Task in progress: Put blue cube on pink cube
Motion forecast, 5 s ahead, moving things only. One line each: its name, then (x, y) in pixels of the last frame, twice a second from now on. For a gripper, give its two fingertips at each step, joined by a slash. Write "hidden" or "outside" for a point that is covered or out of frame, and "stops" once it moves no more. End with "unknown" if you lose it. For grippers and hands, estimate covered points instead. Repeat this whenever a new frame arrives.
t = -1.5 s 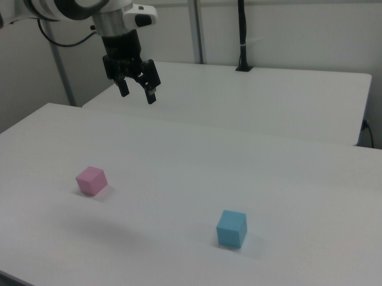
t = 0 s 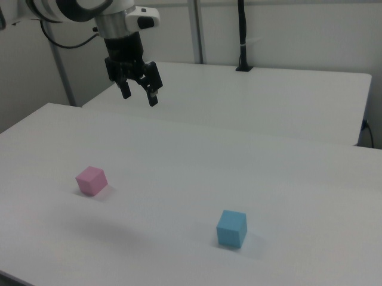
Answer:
gripper: (153, 104)/(128, 98) (153, 104)/(128, 98) (153, 104)/(128, 98) (153, 105)/(128, 98) (152, 105)/(127, 98) (152, 105)/(127, 98) (149, 110)/(124, 103) (172, 119)/(141, 114) (212, 161)/(180, 154) (231, 197)/(201, 187) (245, 217)/(215, 208)

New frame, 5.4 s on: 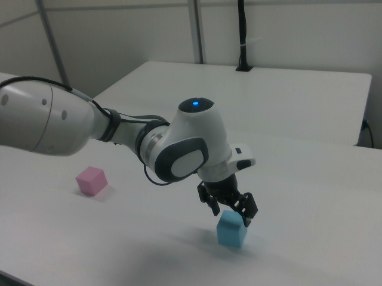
blue cube: (232, 229) (228, 222) (214, 209) (154, 169) (106, 140) (93, 144) (93, 139) (98, 130) (102, 124) (97, 137) (92, 151)
gripper: (247, 225)/(218, 215) (242, 229)/(223, 223) (224, 207)/(208, 201) (150, 153)/(136, 147) (106, 138)/(94, 131) (95, 142)/(83, 136) (95, 149)/(84, 144) (108, 134)/(96, 131) (105, 120)/(94, 117) (96, 135)/(86, 131) (90, 150)/(81, 146)

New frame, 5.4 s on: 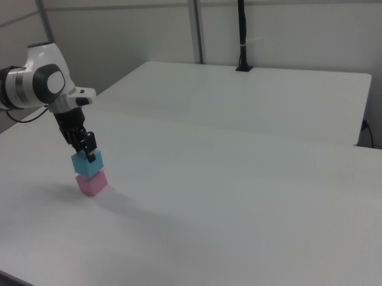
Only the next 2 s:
gripper: (91, 160)/(81, 156) (89, 162)/(80, 158) (91, 163)/(77, 157) (101, 151)/(87, 146) (134, 111)/(114, 109)

